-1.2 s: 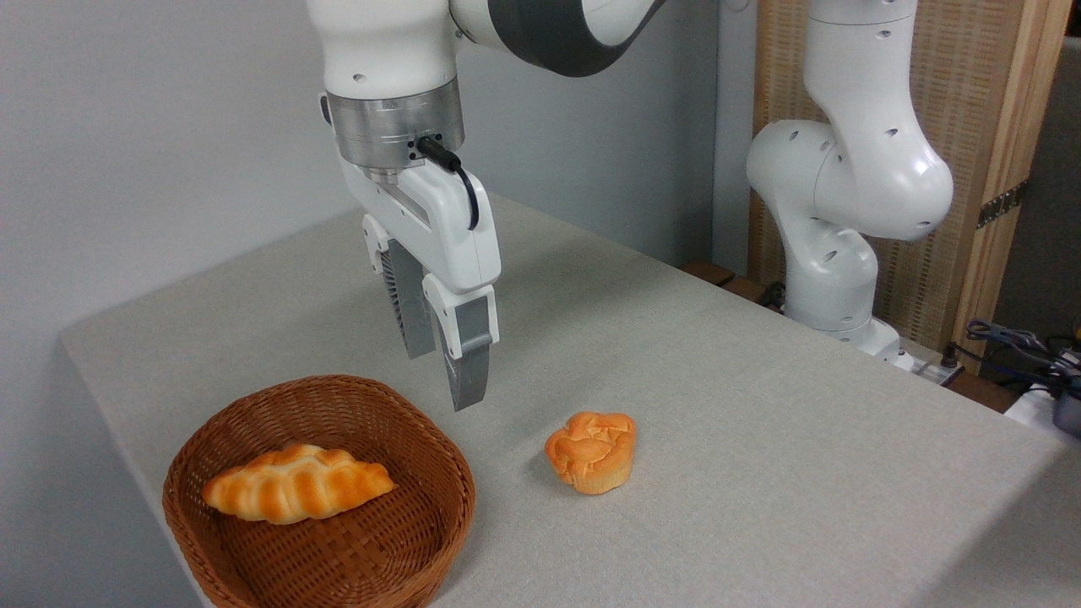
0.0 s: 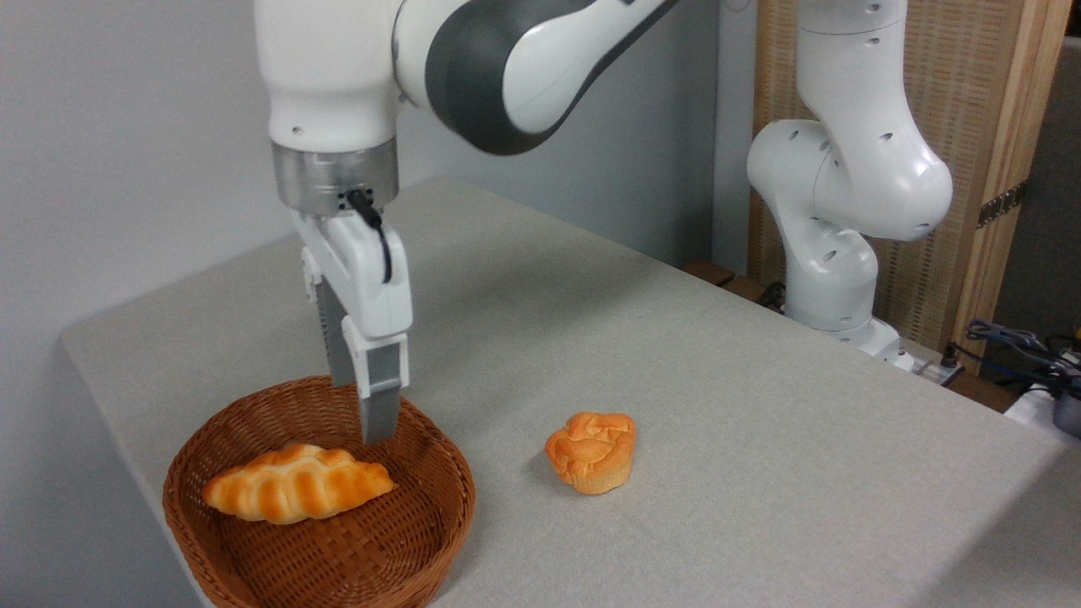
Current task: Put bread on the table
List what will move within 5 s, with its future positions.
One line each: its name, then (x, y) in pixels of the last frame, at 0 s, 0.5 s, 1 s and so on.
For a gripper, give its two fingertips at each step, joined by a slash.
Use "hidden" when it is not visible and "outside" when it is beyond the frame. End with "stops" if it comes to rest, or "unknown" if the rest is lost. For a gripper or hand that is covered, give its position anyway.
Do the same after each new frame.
long striped bread roll: (297, 485) (297, 485) (297, 485) (297, 485) (297, 485) (296, 484) (295, 476) (326, 433) (421, 380) (490, 373) (516, 367)
robot gripper: (380, 439)/(345, 383) (351, 464)/(324, 407) (334, 486)/(314, 429) (326, 515)/(311, 458) (324, 512)/(312, 463) (321, 508)/(312, 468) (319, 492)/(312, 460) (355, 445)/(343, 417) (459, 386)/(437, 363) (526, 377)/(502, 355) (550, 372)/(524, 350)

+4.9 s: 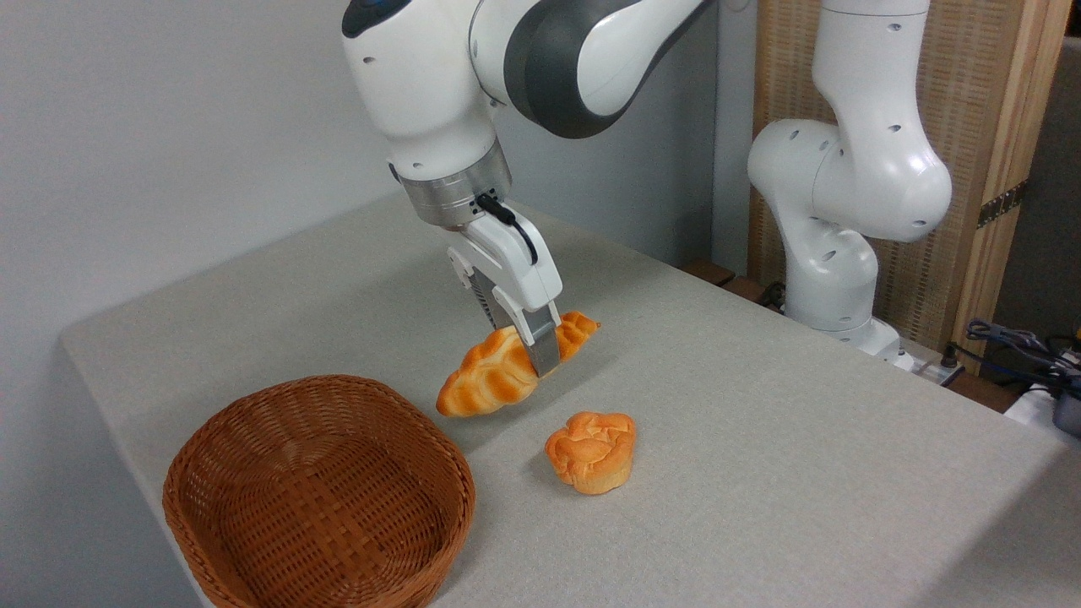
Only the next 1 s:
long striped bread roll: (515, 365) (511, 370) (524, 391)
robot gripper: (549, 370)/(524, 348) (547, 377)/(518, 352) (541, 381)/(501, 346)

